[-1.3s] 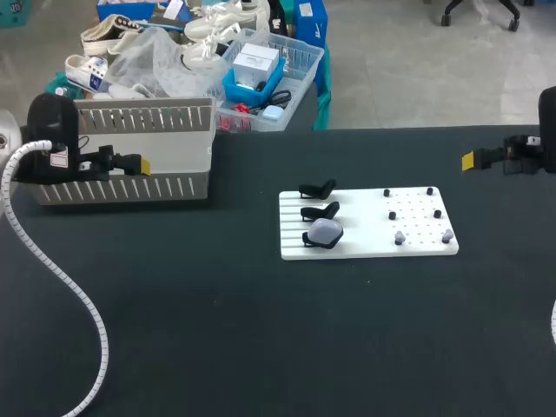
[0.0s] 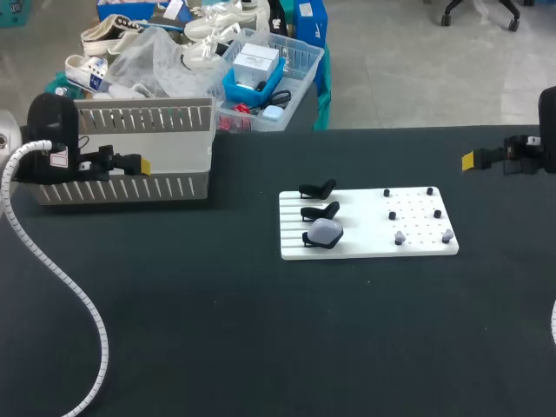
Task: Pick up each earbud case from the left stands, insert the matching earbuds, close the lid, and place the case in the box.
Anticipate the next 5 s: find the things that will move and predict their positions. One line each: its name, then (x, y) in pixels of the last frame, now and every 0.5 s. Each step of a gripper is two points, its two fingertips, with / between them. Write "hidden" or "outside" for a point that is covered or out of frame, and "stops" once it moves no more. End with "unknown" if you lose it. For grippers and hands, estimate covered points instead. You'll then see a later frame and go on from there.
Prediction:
robot's left gripper: (109, 176)/(148, 170) (109, 176)/(148, 170) (118, 172)/(157, 169) (142, 152)/(173, 166) (171, 147)/(187, 176) (204, 161)/(204, 201) (244, 179)/(244, 215) (275, 190)/(278, 226) (288, 202)/(290, 231) (292, 216)/(294, 234) (298, 219)/(300, 237)

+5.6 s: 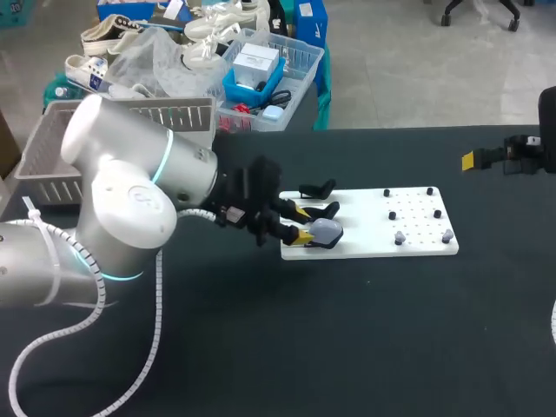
lavender earbud case: (325, 232) (325, 232) (325, 232) (325, 232) (326, 230) (319, 208) (313, 191) (309, 186) (308, 188) (309, 190) (309, 193)
robot's left gripper: (307, 222)/(309, 239) (312, 222)/(314, 239) (314, 224)/(316, 239) (315, 226)/(317, 238) (316, 227)/(318, 237) (310, 206)/(312, 215) (303, 188)/(304, 197) (300, 184)/(301, 195) (297, 186)/(299, 197) stops

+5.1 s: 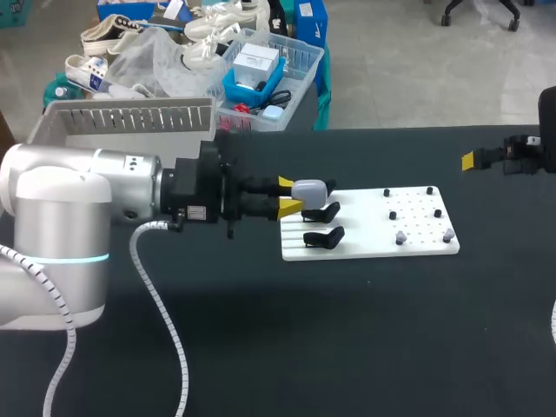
robot's right gripper: (466, 165)/(504, 169) (459, 175)/(496, 174) (427, 211)/(460, 194) (397, 216)/(430, 195) (373, 224)/(407, 202) (340, 223)/(378, 204) (330, 216)/(368, 199) (325, 212)/(363, 194) (324, 207)/(362, 191) (325, 204)/(363, 188) (330, 183)/(369, 167)

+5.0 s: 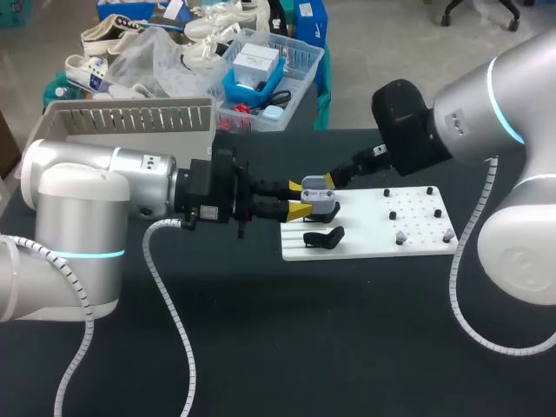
robot's right gripper: (330, 183)/(369, 167) (393, 183)/(433, 168) (439, 204)/(481, 190) (450, 234)/(485, 219) (444, 239)/(482, 221) (446, 242)/(483, 225) (442, 243)/(474, 227) (444, 239)/(466, 228) (445, 239)/(464, 229) (447, 238)/(461, 231) (449, 239)/(458, 235)

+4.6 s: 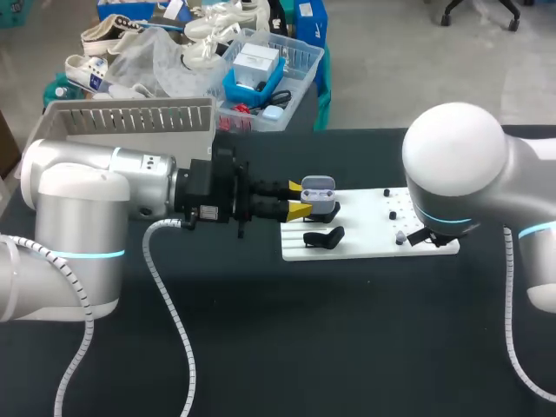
robot's right gripper: (447, 239)/(461, 232) (450, 239)/(457, 235) (447, 233)/(455, 230) (439, 205)/(447, 201) (423, 189)/(430, 184) (384, 190)/(391, 183) (380, 191)/(387, 184) (390, 178)/(397, 172) (372, 157)/(381, 154) (347, 175)/(356, 173) (343, 174)/(353, 172)

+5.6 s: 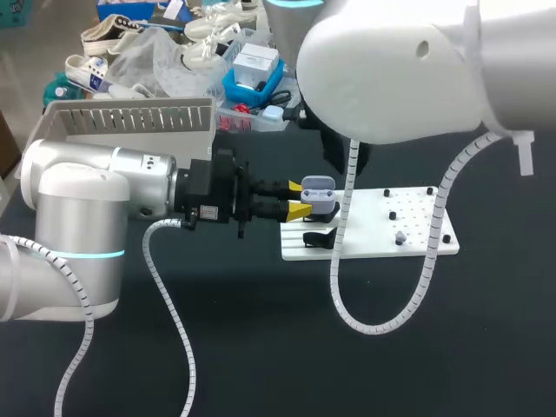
lavender earbud: (351, 173) (341, 178) (333, 186) (330, 188) (328, 190) stops
robot's right gripper: (350, 170)/(360, 171) (333, 174)/(342, 174) (334, 182)/(343, 182) (332, 182)/(341, 181) (330, 185)/(339, 184) (329, 187)/(338, 186) (328, 189)/(337, 188) (326, 193)/(335, 192) (312, 186)/(337, 184) (337, 172)/(366, 175) (390, 189)/(437, 199)

